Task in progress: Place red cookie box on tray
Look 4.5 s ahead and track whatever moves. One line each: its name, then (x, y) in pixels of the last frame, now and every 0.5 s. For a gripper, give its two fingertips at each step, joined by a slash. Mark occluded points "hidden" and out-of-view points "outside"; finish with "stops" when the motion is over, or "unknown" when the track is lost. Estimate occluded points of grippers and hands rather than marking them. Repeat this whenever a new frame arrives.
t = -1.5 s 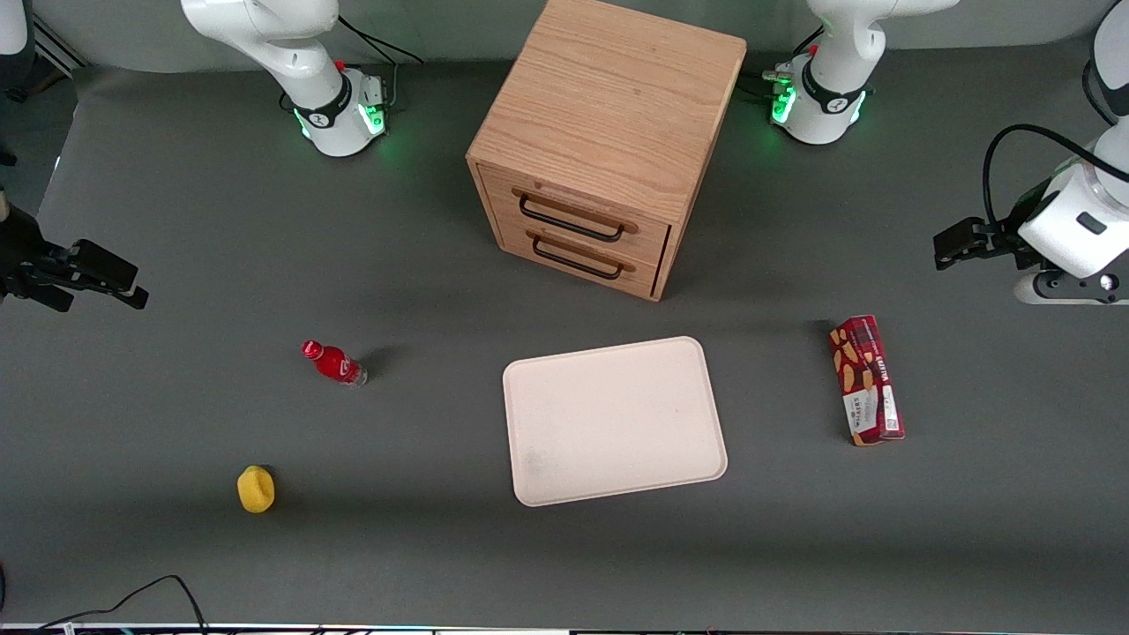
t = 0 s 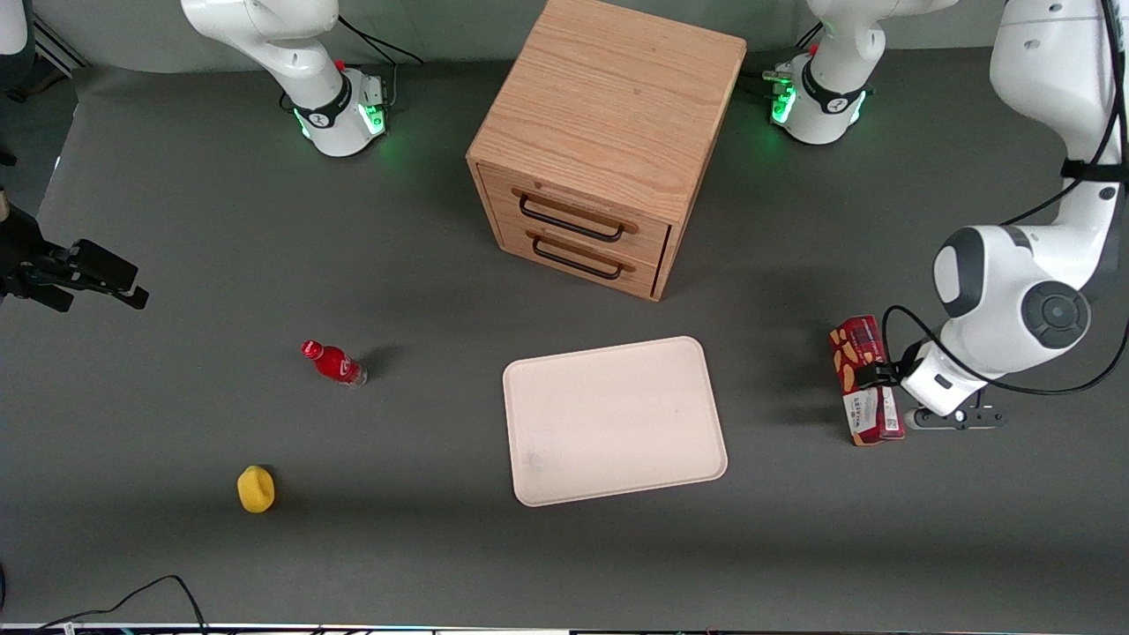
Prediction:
red cookie box: (866, 379) (814, 378) (763, 377) (713, 376) (699, 386) stops
right gripper: (856, 372)/(877, 381) (801, 376)/(824, 381) (746, 381)/(771, 381) (694, 385)/(721, 382) (680, 395)/(707, 392) (675, 402)/(706, 398) (735, 380)/(762, 381) (862, 325)/(875, 336) (954, 279)/(956, 297) (937, 259)/(941, 280)

